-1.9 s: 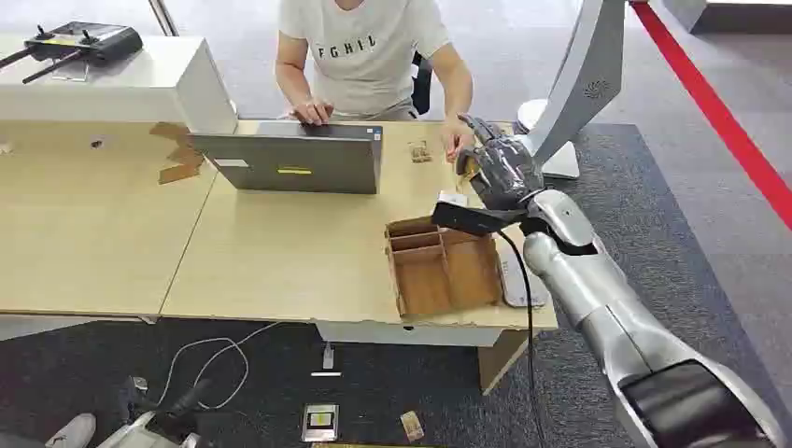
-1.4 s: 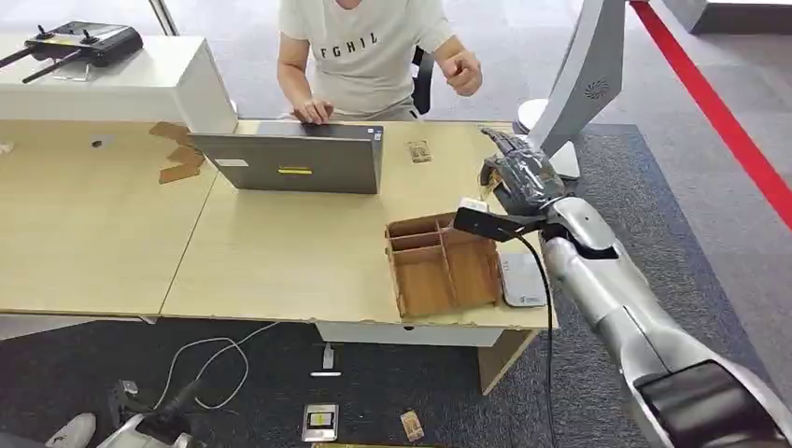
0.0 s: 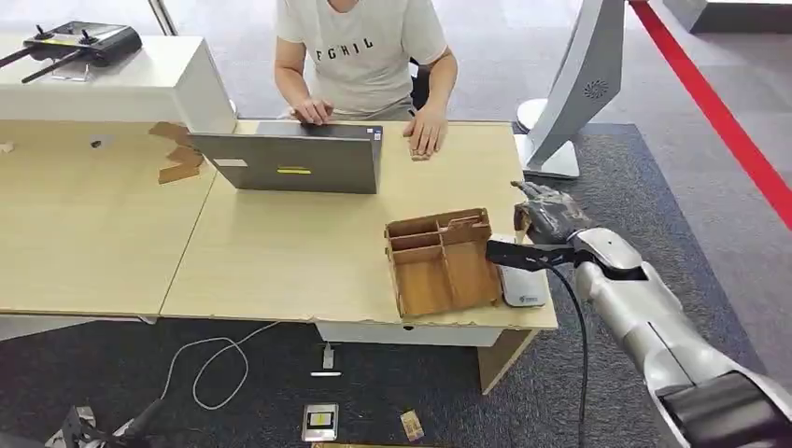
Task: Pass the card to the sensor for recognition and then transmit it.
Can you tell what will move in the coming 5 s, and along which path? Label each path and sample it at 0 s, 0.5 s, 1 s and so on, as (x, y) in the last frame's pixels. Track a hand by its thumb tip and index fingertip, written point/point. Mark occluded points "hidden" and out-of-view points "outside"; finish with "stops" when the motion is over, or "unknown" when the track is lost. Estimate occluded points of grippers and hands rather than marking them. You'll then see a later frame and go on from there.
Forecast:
yellow card: (523, 223) (529, 232) (535, 241) (541, 250) (537, 249) (501, 167) (471, 170) (433, 177) (432, 173) (418, 131) (420, 132)
right robot hand: (527, 229)/(517, 223) (533, 238)/(523, 232) (539, 246)/(530, 241) (544, 255)/(536, 250) (541, 252)/(531, 249) (505, 171)/(494, 165) (472, 174)/(461, 169) (437, 181)/(424, 173) (436, 178)/(424, 171) (438, 168)/(408, 142) (464, 168)/(431, 133)
left robot hand: (158, 402)/(74, 413) (151, 409)/(66, 421) (144, 415)/(58, 428) (136, 422)/(49, 436) (136, 421)/(47, 434) (152, 394)/(66, 403) (185, 379)/(106, 382) (208, 369)/(135, 365) (214, 364)/(140, 361) (214, 364)/(140, 360) (206, 364)/(130, 364)
human hand on the right: (406, 134)/(413, 150) (406, 133)/(413, 149) (407, 132)/(412, 148) (407, 131)/(412, 147) (408, 132)/(412, 147) (406, 137)/(413, 149) (421, 131)/(434, 151) (415, 173)/(424, 176) (418, 170)/(427, 172) (408, 129)/(417, 132) (410, 132)/(421, 134)

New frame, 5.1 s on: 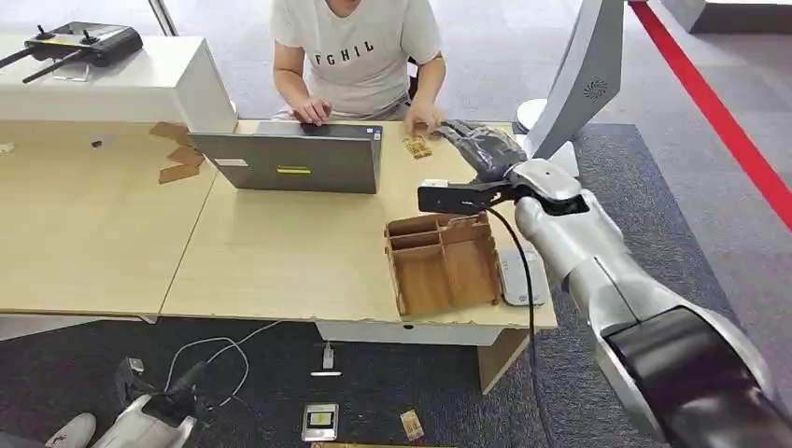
right robot hand: (471, 168)/(437, 130) (482, 176)/(445, 125) (504, 178)/(474, 121) (533, 177)/(513, 118) (502, 238)/(486, 178) (466, 251)/(444, 182) (450, 240)/(417, 176) (444, 231)/(408, 182) (457, 227)/(426, 182) (473, 223)/(443, 182) (473, 225)/(443, 185)
left robot hand: (204, 364)/(127, 365) (181, 378)/(102, 382) (167, 387)/(85, 392) (157, 393)/(72, 399) (155, 392)/(69, 399) (155, 392)/(70, 398) (162, 389)/(78, 394) (171, 386)/(91, 387) (178, 382)/(99, 384) (173, 384)/(92, 388) (163, 388)/(80, 393)
human hand on the right: (411, 132)/(422, 135) (403, 141)/(414, 149) (394, 101)/(400, 102) (385, 36)/(385, 25) outside outside outside outside outside outside outside

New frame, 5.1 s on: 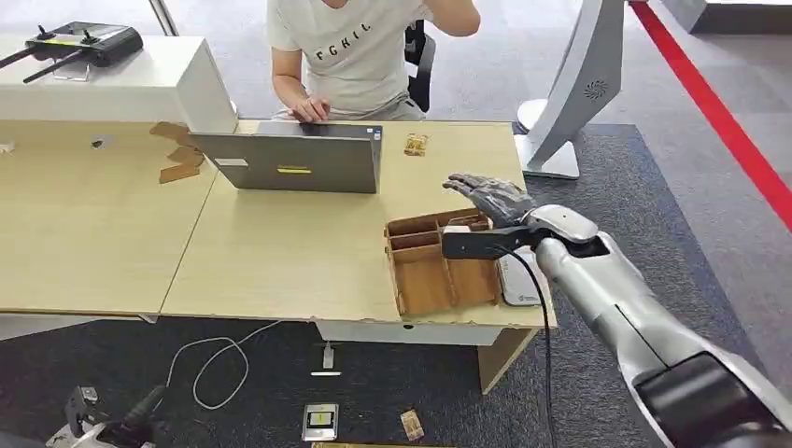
wooden organizer box: (443, 264) (443, 264) (443, 264) (443, 264) (443, 264) (448, 268) (455, 274) stops
clear plastic card: (464, 223) (464, 223) (464, 223) (464, 223) (464, 223) (468, 223) (475, 224) (484, 225) (487, 227) (491, 224) (501, 207)
right robot hand: (473, 225)/(443, 186) (473, 226)/(443, 186) (473, 226)/(445, 188) (474, 227)/(446, 192) (475, 228)/(449, 195) (478, 227)/(459, 205) (483, 226)/(472, 216) (490, 225)/(480, 219) (493, 227)/(483, 221) (498, 222)/(488, 217) (508, 198)/(497, 198)
left robot hand: (162, 389)/(78, 394) (161, 390)/(75, 395) (158, 391)/(73, 396) (158, 392)/(73, 397) (158, 394)/(72, 399) (158, 395)/(72, 400) (160, 396)/(74, 401) (166, 395)/(83, 399) (173, 390)/(92, 392) (181, 380)/(100, 383) (183, 378)/(103, 379)
human hand on the right: outside outside (382, 4)/(379, 0) (366, 18)/(360, 15) (363, 26)/(357, 24) (366, 30)/(360, 29) (373, 33)/(367, 34) (389, 30)/(383, 35) (401, 10)/(395, 23) (414, 2)/(405, 11) (413, 5)/(407, 12)

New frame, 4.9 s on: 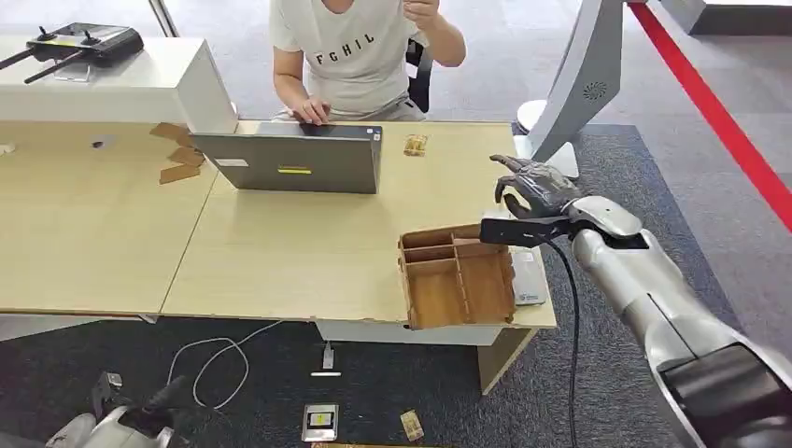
clear plastic card: (501, 208) (499, 204) (491, 159) (490, 144) (492, 139) (482, 133) (431, 128) (420, 135) (414, 142) stops
right robot hand: (509, 199)/(497, 199) (507, 194)/(496, 195) (499, 148)/(488, 149) (500, 135)/(489, 135) (503, 133)/(493, 131) (510, 133)/(497, 125) (537, 147)/(515, 117) (590, 190)/(579, 158) (628, 257)/(625, 225) (637, 326)/(636, 298) outside
left robot hand: (183, 377)/(103, 379) (183, 378)/(103, 380) (184, 378)/(104, 380) (199, 374)/(125, 371) (218, 369)/(150, 359) (234, 365)/(172, 350) (236, 364)/(176, 347) (224, 368)/(165, 346) (198, 384)/(152, 343) (177, 400)/(137, 352) (183, 433)/(142, 374)
human hand on the right: (410, 0)/(403, 6) (426, 27)/(419, 36) (429, 54)/(422, 70) (448, 82)/(444, 96) (471, 111)/(472, 120) (480, 131)/(483, 137) (434, 121)/(439, 130) (415, 130)/(425, 137) (402, 133)/(415, 146) stops

